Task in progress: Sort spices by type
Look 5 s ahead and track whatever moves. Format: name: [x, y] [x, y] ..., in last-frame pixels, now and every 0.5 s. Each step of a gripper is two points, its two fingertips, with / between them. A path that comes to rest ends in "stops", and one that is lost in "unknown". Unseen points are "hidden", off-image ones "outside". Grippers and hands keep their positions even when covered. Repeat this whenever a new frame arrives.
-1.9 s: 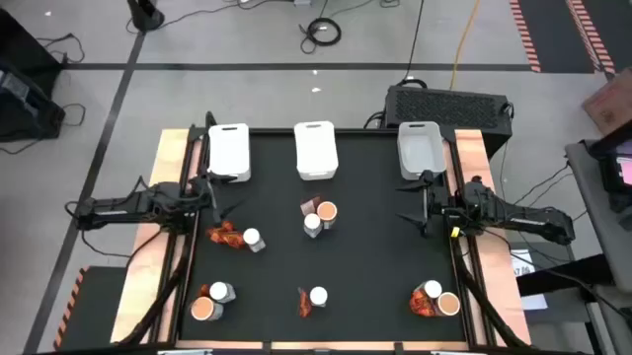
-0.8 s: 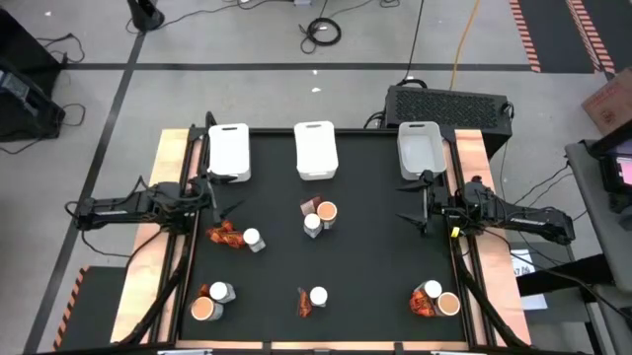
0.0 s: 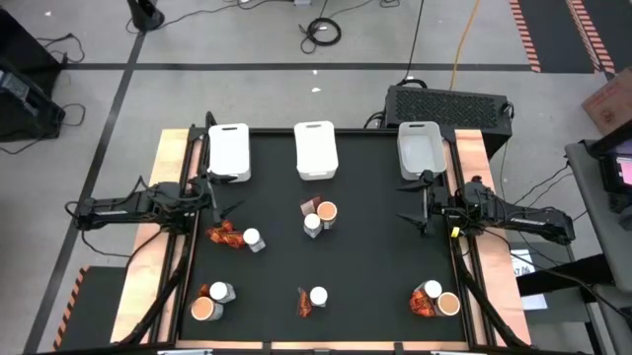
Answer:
left gripper: [238, 177]/[244, 201] [239, 179]/[245, 201] [239, 179]/[245, 198] [239, 179]/[244, 192] [250, 176]/[254, 194] [261, 176]/[265, 200] [260, 177]/[265, 202] [256, 178]/[261, 204] stops
right gripper: [395, 188]/[396, 214] [396, 186]/[398, 213] [397, 185]/[399, 211] [399, 184]/[400, 209] [401, 182]/[403, 206] [385, 170]/[385, 195] [359, 176]/[364, 202] [332, 187]/[344, 213] [311, 197]/[328, 223] [316, 201]/[331, 225] [319, 203]/[331, 225]

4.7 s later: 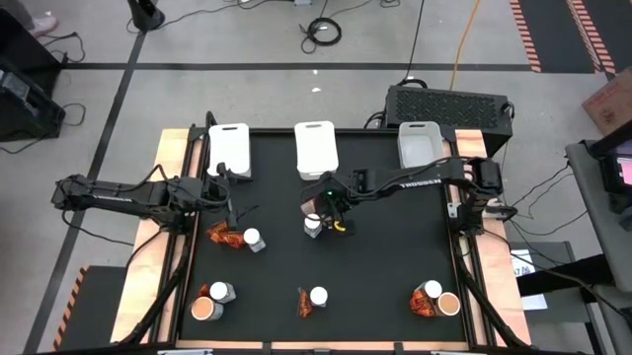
spice jar with orange lid: [327, 214] [327, 214] [341, 201] [377, 169] [413, 137] [416, 133] [413, 136] stops
right gripper: [318, 202]/[332, 226] [319, 203]/[331, 225] [336, 192]/[342, 211] [377, 161]/[372, 177] [418, 129]/[403, 143] [423, 126]/[406, 139] [419, 129]/[404, 142] [420, 128]/[403, 142] [418, 125]/[394, 140] [386, 137]/[371, 157] [360, 197]/[361, 220]

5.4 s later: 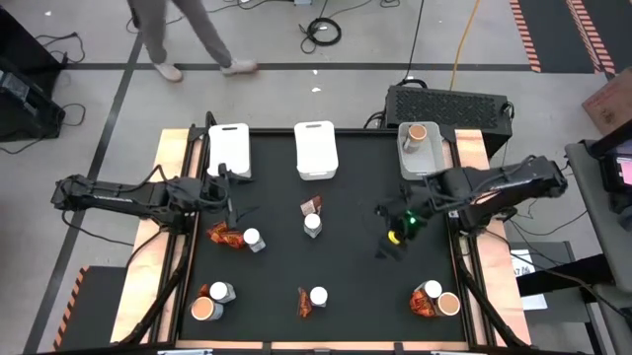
spice jar with orange lid: [445, 304] [445, 304] [445, 304] [445, 304] hidden hidden hidden hidden hidden hidden [397, 237]
right gripper: [376, 233]/[378, 257] [390, 255]/[397, 280] [404, 276]/[416, 303] [417, 294]/[432, 321] [422, 294]/[439, 319] [427, 295]/[446, 317] [432, 295]/[451, 316] [433, 296]/[450, 316] [434, 298]/[450, 318] [423, 283]/[435, 303] [395, 237]/[400, 259]

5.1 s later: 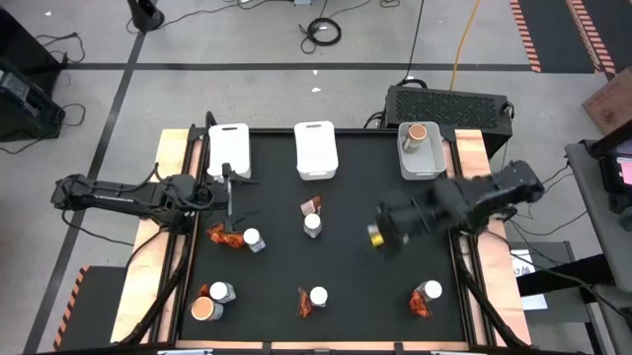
spice jar with orange lid: [397, 237] [403, 147] [424, 132] [430, 137] [430, 144] [429, 144] [424, 144] stops
left gripper: [261, 182]/[261, 211] [262, 184]/[261, 212] [262, 184]/[261, 212] [261, 182]/[261, 211] [260, 178]/[262, 206] [260, 178]/[262, 206] [260, 178]/[262, 206] [260, 178]/[262, 206] [259, 183]/[258, 211] [258, 189]/[253, 218] [254, 206]/[244, 232]
right gripper: [390, 228]/[393, 250] [407, 139]/[391, 156] [430, 126]/[414, 139] [437, 131]/[419, 142] [440, 137]/[421, 146] [440, 137]/[417, 144] [436, 137]/[413, 143] [439, 138]/[408, 142] [419, 139]/[392, 148] [392, 140]/[374, 156] [364, 151]/[356, 172]

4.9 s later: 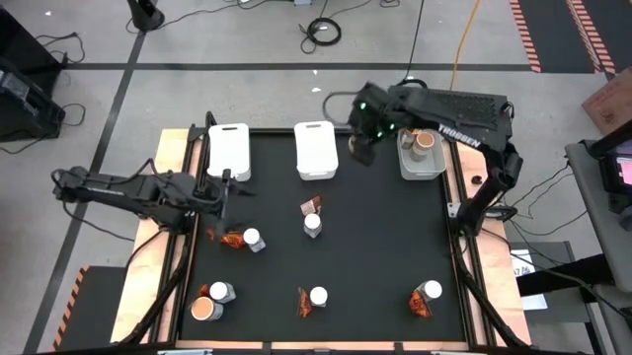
spice jar with orange lid: [206, 309] [206, 309] [206, 309] [206, 309] [206, 309] [206, 309] [206, 309] [206, 309] [210, 297] [249, 216] [273, 192]
left gripper: [258, 194]/[250, 223] [240, 251]/[219, 270] [211, 289]/[188, 306] [213, 295]/[188, 308] [215, 301]/[188, 309] [216, 305]/[189, 311] [215, 307]/[191, 314] [214, 305]/[192, 314] [209, 283]/[194, 304] [248, 203]/[237, 227] [276, 180]/[260, 200]
right gripper: [370, 141]/[359, 162] [341, 192]/[342, 215] [323, 233]/[324, 258] [318, 232]/[317, 258] [313, 232]/[310, 258] [310, 232]/[306, 258] [310, 231]/[306, 258] [310, 231]/[306, 258] [315, 234]/[310, 261] [327, 222]/[324, 248] [339, 187]/[333, 208]

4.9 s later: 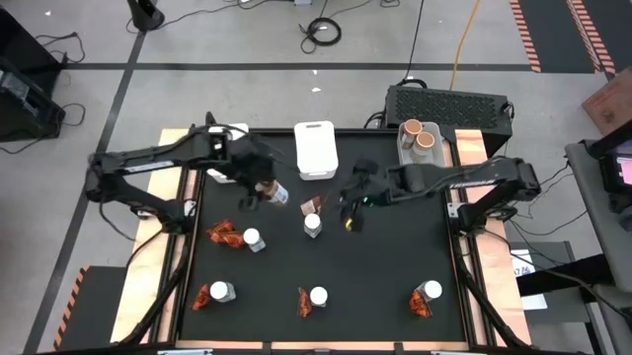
spice jar with orange lid: [272, 190] [277, 197] [280, 203] [279, 209] stops
left gripper: [275, 177]/[259, 199] [284, 188]/[267, 203] [290, 195]/[271, 207] [294, 198]/[269, 211] [285, 185]/[267, 204] [268, 164]/[269, 188] [259, 164]/[263, 187] [254, 159]/[260, 182] [250, 156]/[258, 178] stops
right gripper: [336, 189]/[331, 210] [351, 179]/[344, 200] [358, 175]/[350, 197] [358, 177]/[350, 200] [335, 176]/[333, 200] [297, 173]/[304, 197] [281, 184]/[288, 208] [273, 189]/[281, 215] [267, 193]/[275, 221] [269, 198]/[278, 224] [271, 203]/[278, 224]

